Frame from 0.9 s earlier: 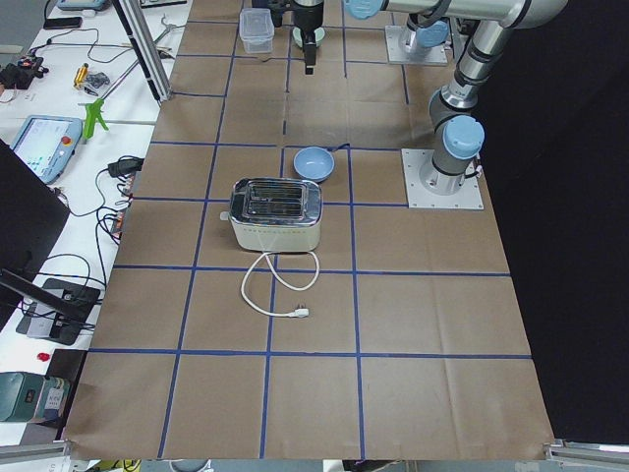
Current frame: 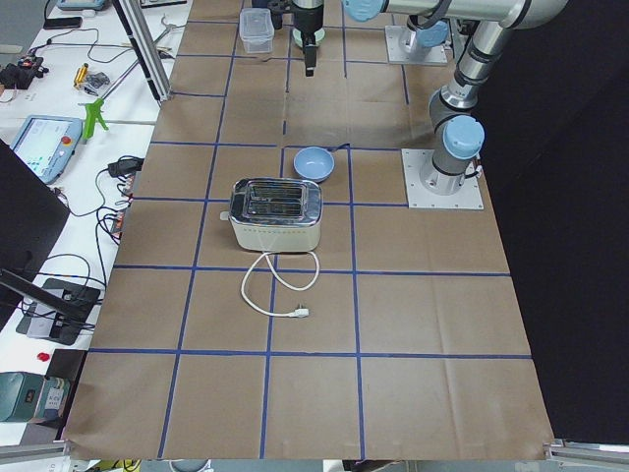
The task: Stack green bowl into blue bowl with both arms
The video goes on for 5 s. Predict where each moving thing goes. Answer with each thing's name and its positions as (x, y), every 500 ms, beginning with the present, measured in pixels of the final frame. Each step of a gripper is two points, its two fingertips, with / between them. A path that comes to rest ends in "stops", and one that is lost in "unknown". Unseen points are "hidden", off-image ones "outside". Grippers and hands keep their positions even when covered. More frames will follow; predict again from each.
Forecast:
blue bowl: (313, 163) (313, 163) (313, 163) (313, 163) (313, 163) (313, 163) (305, 145) (294, 123) (286, 102) (284, 91) (283, 92)
right gripper: (310, 77)/(310, 70) (312, 91)/(311, 84) (313, 109)/(312, 102) (310, 134)/(309, 127) (308, 153)/(307, 145) (308, 159)/(307, 154) (303, 138)/(302, 134) (296, 113)/(296, 110) (291, 91)/(291, 88) (289, 81)/(290, 77) (287, 82)/(288, 77)

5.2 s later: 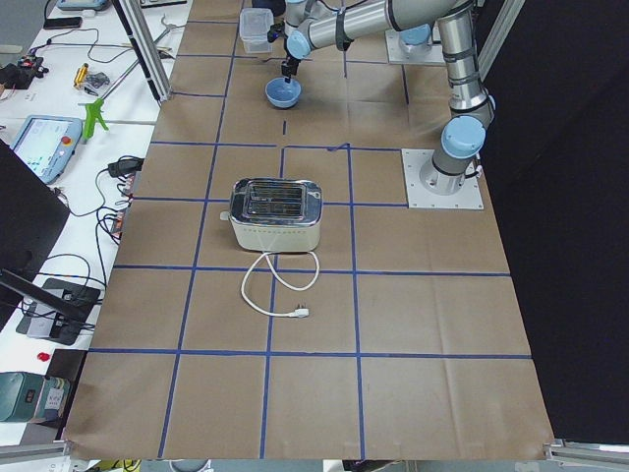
green bowl: hidden hidden (294, 22) (289, 49) (284, 73) (283, 82) (283, 89) stops
right gripper: (287, 83)/(288, 77) (292, 73)/(293, 66) (297, 66)/(298, 60) (303, 68)/(304, 61) (309, 70)/(309, 63) stops
left gripper: outside outside (300, 13)/(300, 10) (294, 40)/(294, 37) (290, 63)/(290, 59) (290, 71)/(290, 66) (288, 74)/(288, 68) (278, 53)/(278, 47) outside outside outside

